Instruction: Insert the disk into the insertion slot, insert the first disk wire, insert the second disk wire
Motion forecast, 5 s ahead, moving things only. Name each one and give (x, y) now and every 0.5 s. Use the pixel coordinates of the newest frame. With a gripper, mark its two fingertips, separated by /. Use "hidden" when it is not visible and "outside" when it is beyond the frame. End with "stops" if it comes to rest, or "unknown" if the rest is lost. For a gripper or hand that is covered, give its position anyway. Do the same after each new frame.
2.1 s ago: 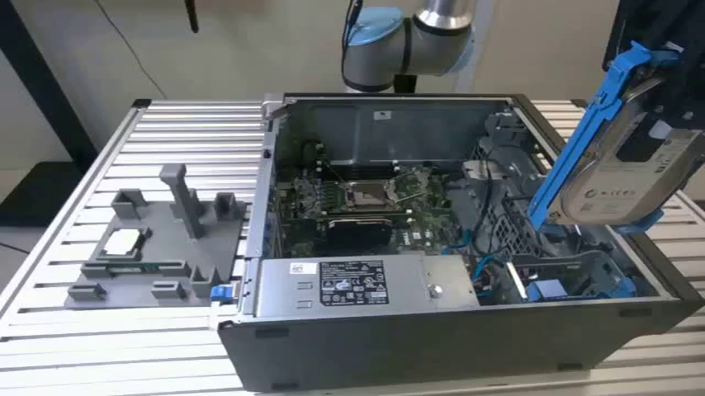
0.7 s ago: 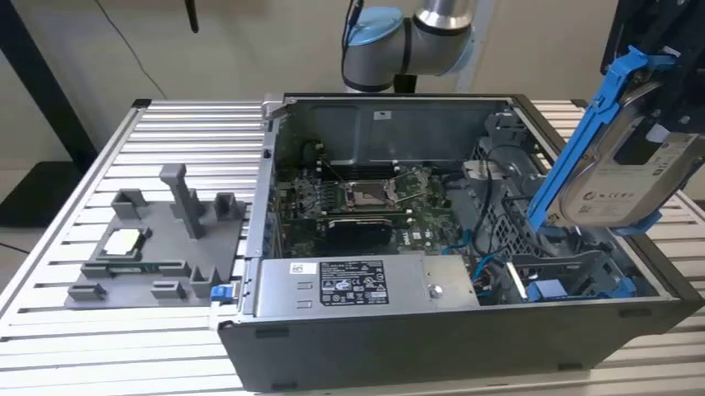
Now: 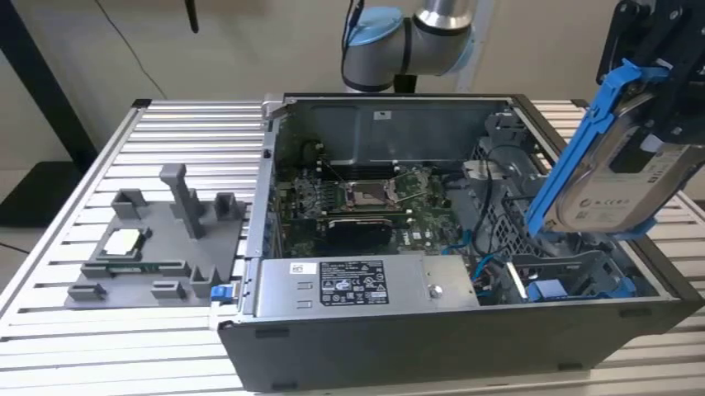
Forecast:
hard disk in blue caddy: (616, 158) (613, 165) (610, 170) (608, 175) (607, 179) (606, 179) (604, 182) (602, 186) (599, 190) (597, 194) (595, 198)
gripper: (604, 150)/(621, 167) (603, 155)/(620, 173) (601, 161)/(618, 178) (600, 166)/(616, 184) (598, 169)/(614, 187) (598, 169)/(614, 187) (597, 171)/(613, 189) (595, 175)/(611, 193) (591, 179)/(606, 196) (587, 181)/(602, 198) (587, 185)/(601, 203)

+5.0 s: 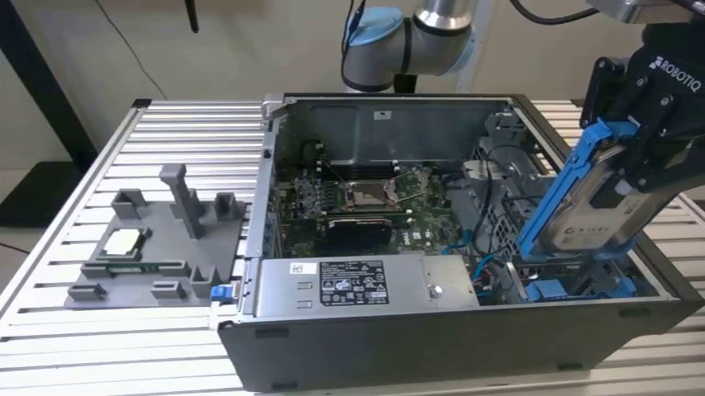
hard disk in blue caddy: (595, 198) (593, 202) (591, 207) (588, 211) (586, 216) (583, 221) (578, 230) (569, 248) (559, 265) (550, 282) (546, 289)
gripper: (587, 185)/(601, 203) (587, 189)/(600, 207) (584, 195)/(598, 213) (582, 200)/(595, 218) (580, 204)/(593, 222) (578, 209)/(591, 227) (574, 215)/(587, 233) (570, 221)/(582, 239) (567, 226)/(579, 244) stops

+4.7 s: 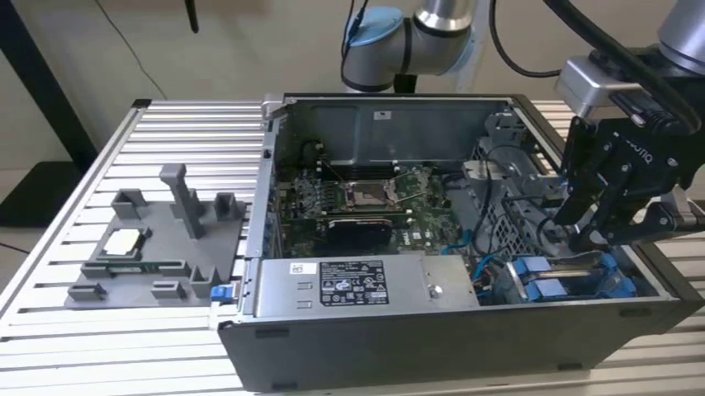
gripper: (565, 222)/(581, 247) (565, 221)/(581, 246) (568, 216)/(584, 241) (566, 212)/(582, 237) (560, 206)/(576, 230) (557, 200)/(572, 223) (552, 193)/(566, 216) (548, 188)/(561, 210) stops

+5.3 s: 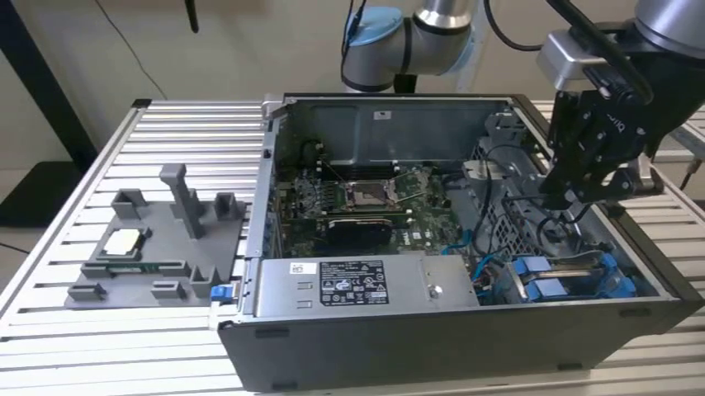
gripper: (548, 190)/(557, 207) (550, 195)/(554, 202) (550, 195)/(554, 202) (550, 196)/(554, 203) (551, 199)/(554, 206) (551, 202)/(555, 209) (553, 206)/(557, 213) stops

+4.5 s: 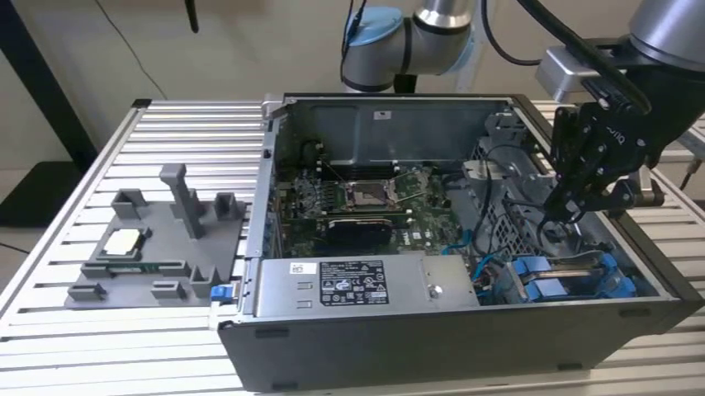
black disk cable: (531, 205) (532, 205) (534, 205) (537, 204) (541, 204) (545, 203) (549, 201) (549, 202) (551, 203) stops
gripper: (554, 210)/(558, 216) (554, 210)/(558, 217) (556, 215)/(561, 222) (565, 220)/(569, 227) (574, 223)/(579, 229) (580, 227)/(584, 233) (583, 232)/(587, 239) (583, 236)/(588, 242) (583, 240)/(588, 247) stops

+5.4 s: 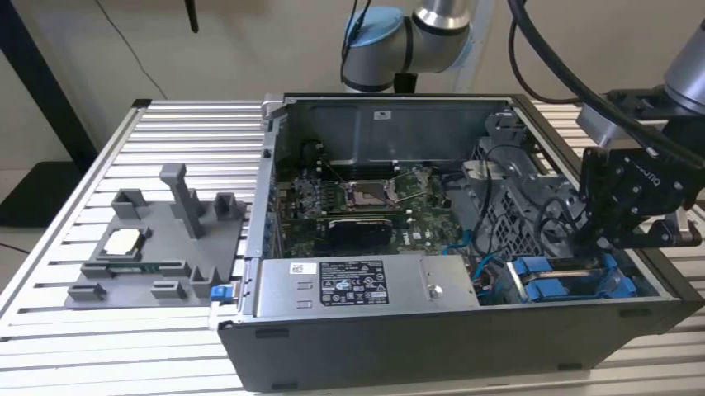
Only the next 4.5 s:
gripper: (584, 246)/(589, 253) (584, 248)/(589, 254) (584, 249)/(588, 256) (583, 250)/(588, 257) (582, 252)/(587, 259) (580, 253)/(586, 261) (582, 246)/(591, 259) (590, 235)/(599, 248) (600, 221)/(610, 234) (605, 213)/(615, 226)

